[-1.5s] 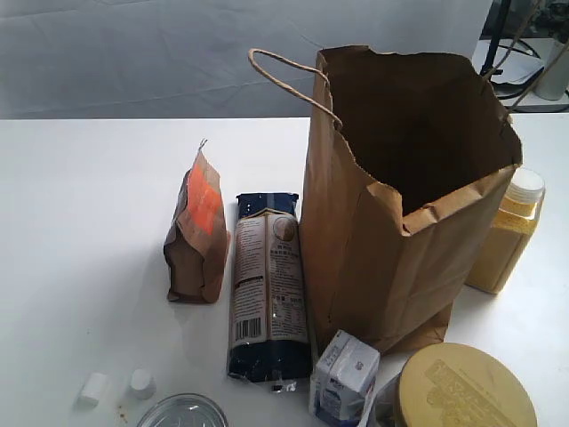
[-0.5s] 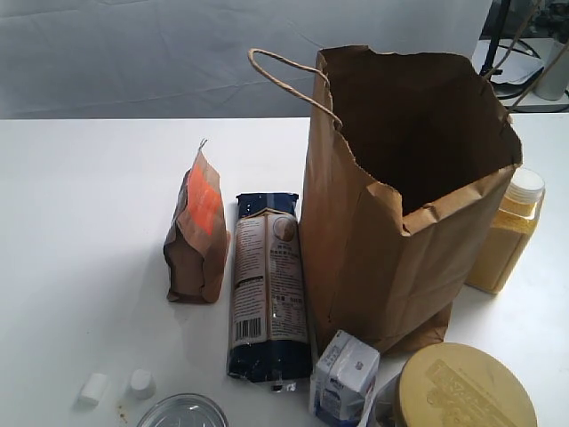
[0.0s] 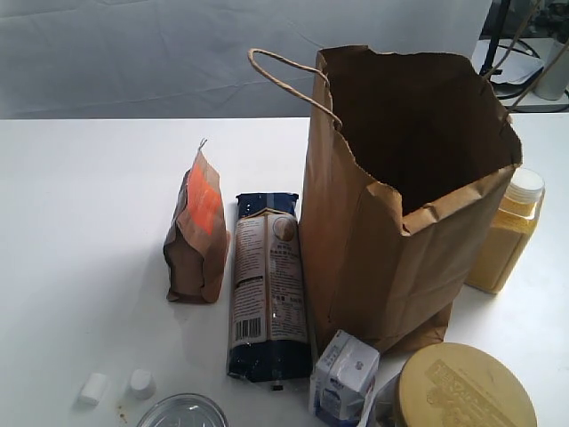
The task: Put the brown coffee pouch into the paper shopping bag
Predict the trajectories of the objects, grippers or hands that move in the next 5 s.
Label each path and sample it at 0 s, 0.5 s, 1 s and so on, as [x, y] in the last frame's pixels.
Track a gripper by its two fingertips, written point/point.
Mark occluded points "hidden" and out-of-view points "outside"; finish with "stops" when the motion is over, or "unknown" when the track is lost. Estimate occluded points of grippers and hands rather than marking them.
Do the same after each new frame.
brown coffee pouch with orange label: [196, 230] [196, 230] [196, 230] [196, 230] [195, 231] [226, 191] [305, 87] [388, 5] [460, 28] [434, 133] [409, 211]
robot's right gripper: outside outside [146, 161]/[146, 161] [156, 191]/[212, 171] [185, 204]/[206, 198] [155, 156]/[157, 156] outside outside outside [464, 49]/[466, 49] [402, 33]/[467, 9]

